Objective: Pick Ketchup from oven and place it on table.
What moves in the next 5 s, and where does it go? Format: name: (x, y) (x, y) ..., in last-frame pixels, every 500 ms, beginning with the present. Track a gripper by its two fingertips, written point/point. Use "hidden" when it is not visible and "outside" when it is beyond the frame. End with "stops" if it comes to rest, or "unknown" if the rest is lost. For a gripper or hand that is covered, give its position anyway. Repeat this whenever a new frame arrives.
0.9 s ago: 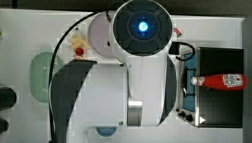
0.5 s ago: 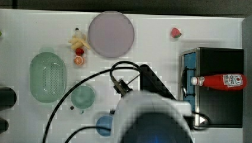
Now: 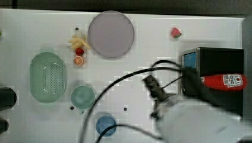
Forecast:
red ketchup bottle: (220, 82) (220, 82) (220, 82) (220, 82) (220, 79) (220, 82) (225, 80) (224, 73) (187, 63) hidden hidden
gripper: (169, 113)/(152, 85) (212, 96)/(207, 70) (235, 102)/(234, 78) (234, 98)/(235, 77) (231, 93)/(233, 73) (228, 93)/(230, 78) (234, 92)/(236, 77) (238, 83)/(238, 65) (206, 69)/(198, 48) (130, 67)/(118, 55) (123, 77)/(114, 67)

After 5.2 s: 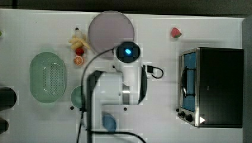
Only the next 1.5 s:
gripper: (132, 84)/(123, 74) (142, 94)/(133, 81) (137, 89)/(127, 76) (140, 65)/(124, 45)

